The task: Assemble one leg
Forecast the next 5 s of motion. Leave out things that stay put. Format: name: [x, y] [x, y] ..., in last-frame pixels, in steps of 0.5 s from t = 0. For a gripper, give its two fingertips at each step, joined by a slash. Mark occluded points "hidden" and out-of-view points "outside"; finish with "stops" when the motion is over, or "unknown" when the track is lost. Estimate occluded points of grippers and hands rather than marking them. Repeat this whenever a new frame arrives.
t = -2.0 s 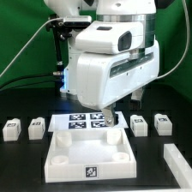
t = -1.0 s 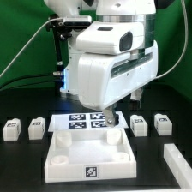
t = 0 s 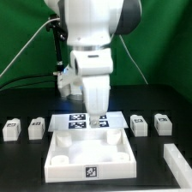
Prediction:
white square tabletop: [91, 154] [91, 154] [90, 157] [90, 157] [105, 162] [119, 167] [131, 170] stops
gripper: [93, 128]/[89, 116] [89, 145]/[88, 132] [88, 141]/[88, 136] [88, 139]/[88, 138] [93, 142]/[93, 141] [117, 152]/[117, 150] [124, 153]/[124, 152] [125, 158]/[121, 147] [126, 160]/[121, 146] [126, 153]/[125, 139] [160, 121]/[175, 112]

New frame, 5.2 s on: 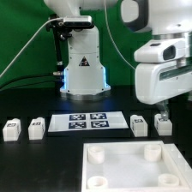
white table leg with tags: [163, 124] [163, 124] [163, 124] [163, 124] [163, 124] [163, 124] [164, 124] [165, 124] [162, 114] [159, 101] [156, 88]
gripper: [173, 118]/outside [164, 124]/outside [160, 121]/[188, 116] [154, 119]/[181, 115] [159, 119]/[186, 115] [156, 125]/[182, 122] [157, 126]/[178, 124] [162, 126]/[173, 124] [162, 125]/[173, 124] [153, 93]/[167, 90] [150, 82]/[165, 79]

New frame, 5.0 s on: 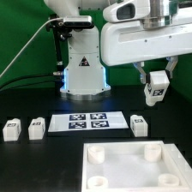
white table leg with tags: [156, 88] [141, 99] [132, 110] [153, 125] [172, 143] [174, 150] [173, 156] [172, 162] stops
gripper: [150, 82]/[165, 79] [133, 78]/[150, 77] [119, 95]/[136, 95] [148, 116]/[166, 114] [161, 130]/[179, 126] [165, 137]/[182, 133] [162, 144]/[179, 140] [160, 151]/[177, 148] [155, 153]/[183, 147] [150, 154]/[187, 146] [152, 155]/[188, 146]

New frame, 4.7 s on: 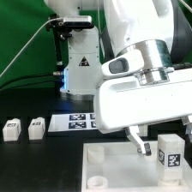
gripper: [150, 154]/[187, 146] [154, 151]/[190, 142] [157, 150]/outside [155, 157]/[190, 143] [162, 155]/[179, 148] [160, 157]/[180, 154] [160, 154]/[176, 159] [169, 152]/[176, 159] [161, 150]/[188, 161] [152, 154]/outside [155, 157]/[180, 154]

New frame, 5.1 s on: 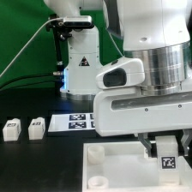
gripper: [158, 156]/[177, 154] [158, 153]/[174, 158] [169, 151]/[174, 160] [159, 148]/[187, 160] [152, 153]/outside [159, 156]/outside [163, 154]/[183, 156] [165, 154]/[174, 162] [162, 152]/[184, 165] [157, 152]/outside [153, 158]/outside

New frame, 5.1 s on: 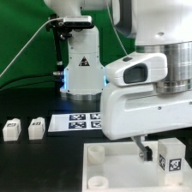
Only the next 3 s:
white table leg with tags: [171, 164] [170, 164] [169, 164] [170, 165] [170, 164] [168, 164] [166, 164]
gripper: [151, 159]/[190, 152] [162, 156]/[182, 155] [158, 153]/[174, 158] [164, 149]/[170, 158] [166, 148]/[167, 158] [166, 143]/[169, 163] [170, 130]/[179, 147]

